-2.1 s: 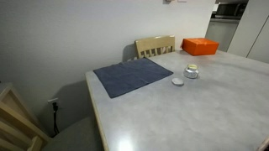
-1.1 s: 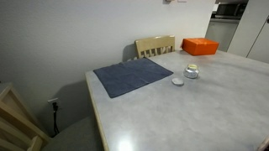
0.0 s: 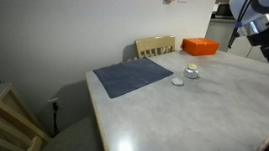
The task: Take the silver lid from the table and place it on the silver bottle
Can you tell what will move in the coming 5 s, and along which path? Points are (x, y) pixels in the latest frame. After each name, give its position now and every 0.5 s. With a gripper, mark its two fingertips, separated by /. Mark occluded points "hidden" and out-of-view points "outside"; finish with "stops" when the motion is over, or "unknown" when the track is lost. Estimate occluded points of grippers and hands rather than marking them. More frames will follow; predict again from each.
silver lid: (178, 82) (178, 82) (178, 82) (178, 82) (178, 82) (178, 82) (178, 82) (177, 82) (174, 84) (170, 85) (169, 86)
gripper: outside (249, 70)/(253, 79) (242, 72)/(247, 80) (220, 71)/(225, 81) (214, 75)/(221, 86) (205, 75)/(209, 84) (186, 76)/(188, 84) (177, 72)/(177, 80) (173, 75)/(171, 84) (170, 77)/(167, 85) (169, 76)/(164, 86)

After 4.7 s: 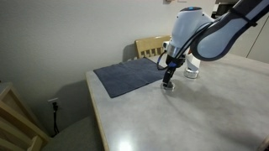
gripper: (170, 77)/(165, 86) (168, 76)/(163, 86) (167, 77)/(161, 85) (177, 80)/(173, 89) (177, 86)/(174, 96) (175, 83)/(174, 93) (171, 83)/(172, 92) (169, 83)/(170, 92) (168, 83)/(170, 93) (167, 83)/(170, 93) (166, 83)/(169, 92)

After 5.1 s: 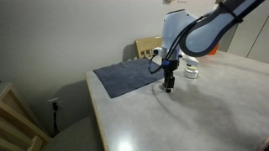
silver lid: (168, 87) (167, 88) (168, 81) (173, 62) (179, 60) (186, 59) (189, 58) (192, 54) (194, 52) (191, 56) (191, 58)
gripper: (166, 83)/(168, 92) (165, 84)/(167, 91) (166, 77)/(168, 85) (172, 58)/(170, 66) (183, 48)/(180, 54) (188, 56)/(186, 60) (188, 56)/(186, 60) (192, 51)/(187, 55) (196, 49)/(190, 52) (192, 55)/(186, 58) (193, 56)/(186, 59)

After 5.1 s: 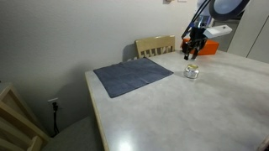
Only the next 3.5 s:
silver lid: (191, 58) (191, 58) (192, 60) (194, 63) (194, 65) (193, 64) (192, 67) (191, 68)
gripper: (194, 56)/(186, 59) (194, 57)/(186, 59) (197, 59)/(188, 60) (199, 62)/(189, 63) (199, 64)/(189, 65) (198, 63)/(188, 64) (197, 66)/(187, 68) (197, 66)/(186, 68)

